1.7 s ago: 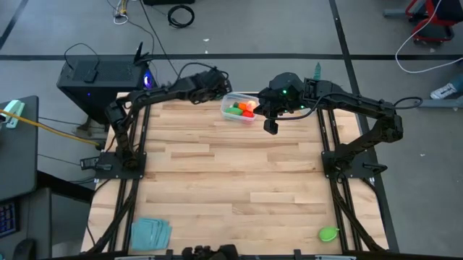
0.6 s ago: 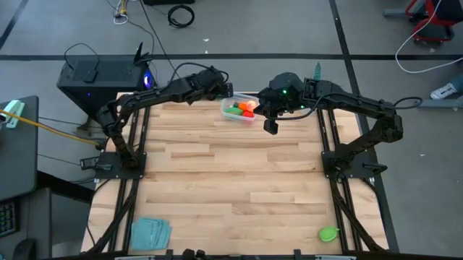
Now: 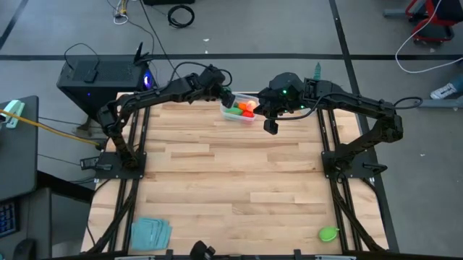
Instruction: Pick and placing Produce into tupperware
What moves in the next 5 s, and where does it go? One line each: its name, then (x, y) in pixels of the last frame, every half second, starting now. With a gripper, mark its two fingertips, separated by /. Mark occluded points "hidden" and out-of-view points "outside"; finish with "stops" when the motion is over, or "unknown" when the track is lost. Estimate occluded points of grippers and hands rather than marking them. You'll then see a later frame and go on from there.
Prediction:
striped toy watermelon: (224, 96) (224, 96) (225, 97) (226, 99) (226, 100) (228, 101) stops
robot's left gripper: (222, 89)/(232, 95) (222, 90)/(232, 96) (221, 92)/(230, 99) (225, 103)/(234, 109) (227, 102)/(235, 108) (231, 100)/(239, 106) (232, 97)/(241, 104) (231, 101)/(240, 107) stops
robot's right gripper: (253, 113)/(254, 111) (253, 113)/(254, 111) (253, 113)/(254, 111) (253, 113)/(254, 111) (253, 113)/(254, 111) (253, 112)/(253, 111) (252, 112)/(252, 110) (254, 103)/(255, 102) stops

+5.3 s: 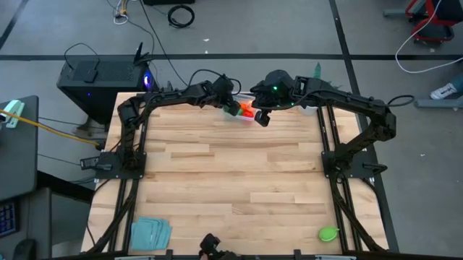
robot's left gripper: (226, 99)/(238, 107) (225, 93)/(235, 98) (227, 85)/(227, 86) (222, 97)/(222, 97) (216, 98)/(216, 99) (215, 96)/(215, 96) (215, 95)/(216, 96) (218, 101)/(218, 101) stops
robot's right gripper: (252, 104)/(253, 103) (252, 104)/(253, 103) (252, 104)/(253, 103) (251, 103)/(252, 102) (285, 143)/(285, 143) (313, 187)/(313, 187) (334, 210)/(332, 208) (326, 225)/(319, 214) (332, 239)/(322, 225) (332, 244)/(323, 231) (334, 243)/(326, 230)

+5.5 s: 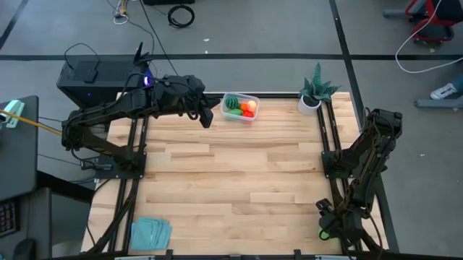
light green toy fruit: (328, 233) (323, 227) (315, 223) (304, 215) (291, 204) (277, 189) (264, 154) (254, 102) (248, 97) (243, 104) (239, 110)
robot's right gripper: (331, 238)/(323, 226) (324, 232)/(317, 220) (317, 229)/(313, 218) (304, 221)/(302, 211) (290, 209)/(292, 200) (275, 198)/(278, 189) (258, 162)/(265, 156) (251, 102)/(259, 95) (239, 102)/(246, 96) (239, 108)/(246, 102) (237, 110)/(246, 102)

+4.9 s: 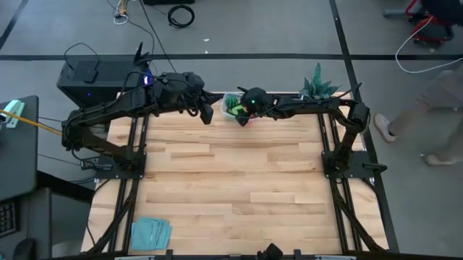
robot's left gripper: (220, 96)/(220, 97) (219, 96)/(219, 96) (194, 91)/(194, 91) (164, 94)/(164, 94) (151, 106)/(151, 106) (130, 112)/(130, 112) (131, 116)/(131, 116) (152, 121)/(152, 121) (170, 129)/(170, 129) (178, 133)/(178, 133) (179, 135)/(179, 136)
robot's right gripper: (238, 110)/(246, 102) (238, 103)/(245, 96) (247, 105)/(248, 104) (272, 124)/(272, 124) (302, 120)/(302, 120) (326, 120)/(326, 120) (332, 121)/(332, 121) (311, 129)/(311, 129) (301, 137)/(301, 136) (291, 147)/(291, 147) (289, 155)/(288, 155)

